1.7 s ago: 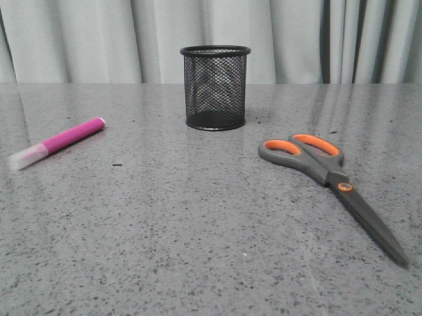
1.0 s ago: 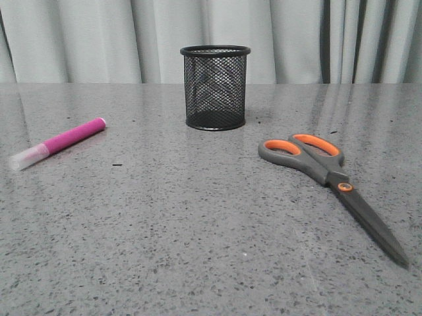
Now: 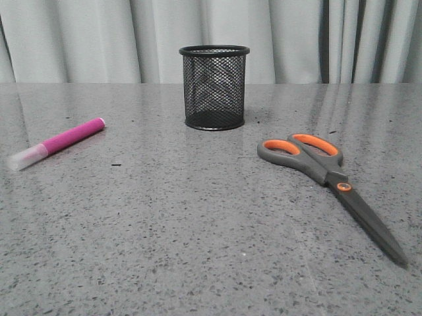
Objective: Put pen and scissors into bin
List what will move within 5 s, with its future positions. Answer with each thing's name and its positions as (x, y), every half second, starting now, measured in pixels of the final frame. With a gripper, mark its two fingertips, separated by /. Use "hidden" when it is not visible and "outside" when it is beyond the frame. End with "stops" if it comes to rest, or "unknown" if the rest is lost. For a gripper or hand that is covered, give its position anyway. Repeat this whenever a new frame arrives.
pink pen with clear cap: (57, 144) (57, 144) (57, 144) (57, 144) (60, 144) (65, 145) hidden (209, 1) (211, 48) (212, 76) (212, 76)
robot's left gripper: outside outside outside (73, 124)/(98, 124) (85, 155)/(108, 157) (101, 165)/(107, 165) outside (232, 1)/outside (247, 48)/(254, 45) outside outside
robot's right gripper: outside outside outside outside outside outside outside outside outside outside (400, 54)/outside

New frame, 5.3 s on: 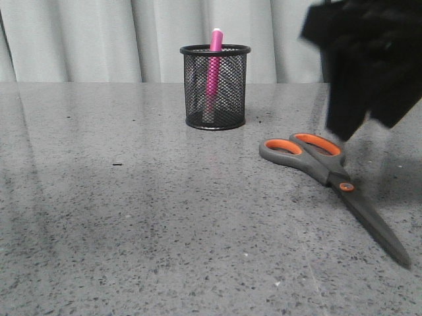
grey and orange scissors: (330, 181) (325, 180) (322, 179) (320, 178) (320, 175) (315, 103) (279, 2) (203, 3) (210, 37) (198, 49) (196, 51)
robot's right gripper: (330, 154)/(368, 142) (287, 191)/(326, 185) (285, 206)/(323, 197) (281, 214)/(329, 201) (281, 211)/(331, 200) (297, 205)/(318, 200) outside outside (204, 56)/(218, 56) outside outside

